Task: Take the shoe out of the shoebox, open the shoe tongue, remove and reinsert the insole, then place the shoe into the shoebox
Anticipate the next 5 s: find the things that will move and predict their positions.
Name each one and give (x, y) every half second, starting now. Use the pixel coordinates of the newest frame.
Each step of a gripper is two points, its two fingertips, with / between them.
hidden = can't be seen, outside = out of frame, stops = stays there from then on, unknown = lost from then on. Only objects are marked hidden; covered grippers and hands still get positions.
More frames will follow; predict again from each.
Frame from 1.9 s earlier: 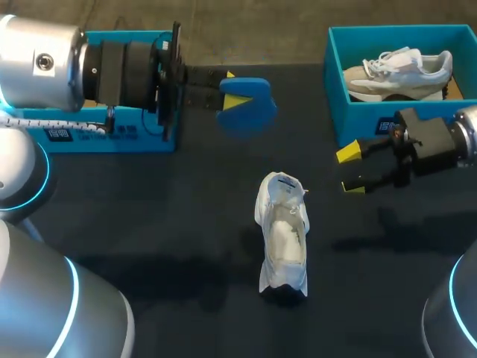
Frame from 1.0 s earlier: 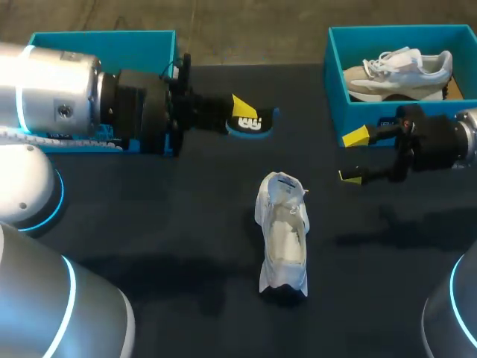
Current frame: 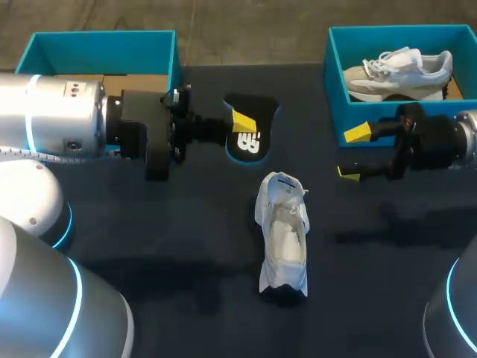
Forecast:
black and blue insole: (251, 126) (247, 131) (250, 145) (262, 148) (266, 147) (271, 152) stops
robot's left gripper: (254, 129)/(254, 131) (249, 139)/(249, 141) (254, 156)/(254, 157) (266, 163)/(265, 164) (270, 163)/(269, 163) (275, 168)/(275, 169) (279, 168)/(278, 169) stops
robot's right gripper: (345, 141)/(339, 170) (345, 141)/(339, 170) (345, 140)/(339, 170) (338, 136)/(333, 166) (319, 127)/(314, 156) (308, 124)/(303, 154) (296, 128)/(291, 152) (282, 133)/(281, 147) (277, 133)/(277, 146) (276, 136)/(276, 143) (276, 139)/(276, 140)

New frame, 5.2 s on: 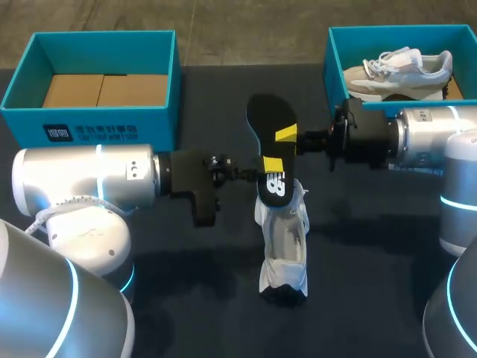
black and blue insole: (274, 148) (275, 155) (277, 161) stops
robot's left gripper: (281, 167)/(277, 170) (269, 153)/(256, 173) (242, 145)/(222, 171) (227, 132)/(197, 155) (235, 93)/(200, 121) (261, 61)/(219, 89) (282, 58)/(235, 76) (293, 67)/(242, 72) (297, 70)/(247, 68) (300, 59)/(249, 63) (276, 72)/(228, 85)
robot's right gripper: (275, 139)/(275, 140) (279, 144)/(279, 145) (279, 154)/(279, 155) stops

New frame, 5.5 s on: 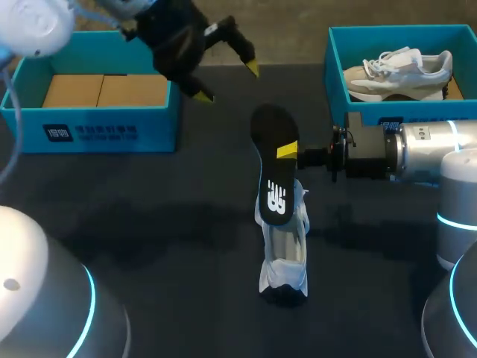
robot's left gripper: (254, 74)/(214, 98) (244, 73)/(220, 107) (220, 106)/(209, 140) (225, 121)/(227, 154) (231, 124)/(232, 158) (248, 128)/(247, 162) (256, 133)/(255, 156) (263, 139)/(262, 153) (270, 141)/(269, 149) (271, 139)/(270, 147) (274, 141)/(273, 146)

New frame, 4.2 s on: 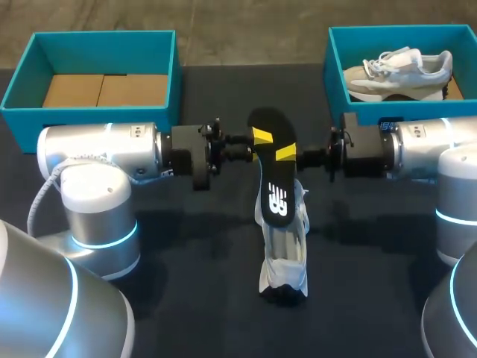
black and blue insole: (275, 166) (275, 166) (276, 166) (276, 165) (276, 165) (268, 175) (255, 190) (248, 196) (247, 203) (248, 212) (248, 217)
robot's left gripper: (271, 140)/(270, 148) (273, 140)/(272, 148) (274, 141)/(274, 146) (276, 140)/(275, 145) (278, 143)/(278, 145) (274, 149)/(273, 151) (259, 162)/(259, 164) (250, 168)/(250, 170) (252, 180)/(251, 183) (251, 186)/(251, 189) (254, 191)/(253, 194)
robot's right gripper: (276, 158)/(276, 159) (276, 157)/(276, 159) (277, 158)/(277, 159) (277, 158)/(277, 159) (277, 157)/(277, 159) (285, 148)/(290, 168) (314, 150)/(322, 166) (320, 150)/(328, 165) (329, 164)/(335, 162) (345, 184)/(350, 173) (344, 200)/(347, 180)

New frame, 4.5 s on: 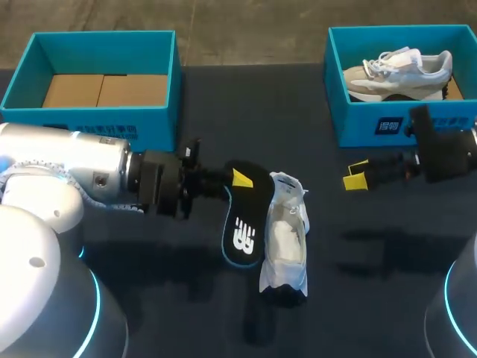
black and blue insole: (247, 212) (248, 217) (249, 222) (250, 227) (252, 229) (261, 237) (263, 235) (267, 240) (270, 241) (272, 245) (274, 248)
robot's left gripper: (251, 186)/(251, 189) (253, 191)/(253, 194) (257, 210)/(257, 214) (256, 217)/(256, 220) (259, 221)/(259, 224) (266, 232)/(266, 236) (268, 232)/(267, 235) (273, 239)/(273, 242) (278, 241)/(278, 244) (281, 244)/(280, 247) (284, 247)/(283, 250)
robot's right gripper: (345, 184)/(350, 173) (344, 198)/(347, 179) (350, 229)/(350, 200) (344, 235)/(347, 205) (342, 249)/(340, 210) (342, 262)/(338, 222) (334, 262)/(332, 222) (327, 267)/(328, 229) stops

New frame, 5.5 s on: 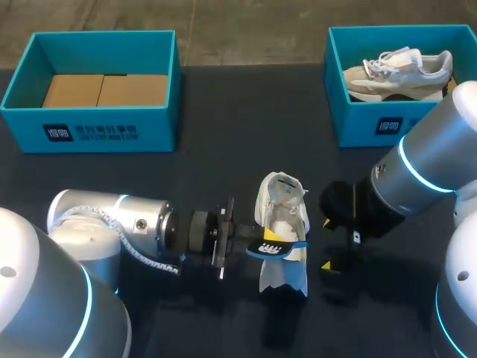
black and blue insole: (276, 248) (274, 248) (274, 245) (272, 241) (274, 243) (278, 246) (282, 250) (284, 254) (284, 261) stops
robot's left gripper: (284, 244)/(283, 247) (280, 243)/(280, 246) (277, 242)/(277, 245) (275, 239)/(275, 242) (275, 240)/(275, 243) (278, 241)/(278, 244) (288, 250)/(287, 253) (290, 247)/(290, 250) (291, 250)/(290, 253) stops

